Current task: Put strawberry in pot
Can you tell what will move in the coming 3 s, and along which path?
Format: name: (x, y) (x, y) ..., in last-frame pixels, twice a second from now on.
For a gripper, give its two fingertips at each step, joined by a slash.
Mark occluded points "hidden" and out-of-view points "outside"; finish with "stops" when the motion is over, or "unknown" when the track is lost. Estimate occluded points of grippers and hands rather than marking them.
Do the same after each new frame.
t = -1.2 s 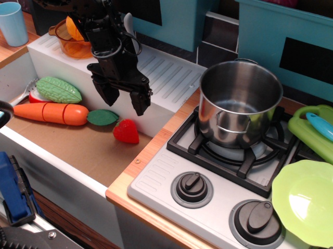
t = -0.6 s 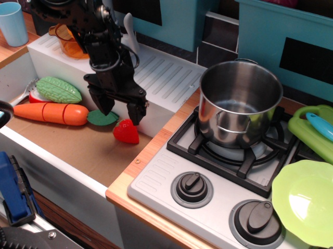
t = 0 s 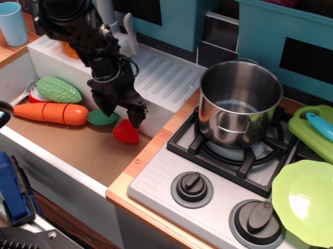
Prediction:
red toy strawberry: (126, 132) (126, 132) (125, 133) (123, 130) (126, 104) (152, 68) (189, 34)
black robot gripper: (109, 116)/(136, 128) (111, 127)/(135, 137) (112, 134)/(134, 143) (110, 132)/(133, 140) (110, 107)/(138, 114) (133, 71)/(166, 80) (168, 38)/(204, 49)

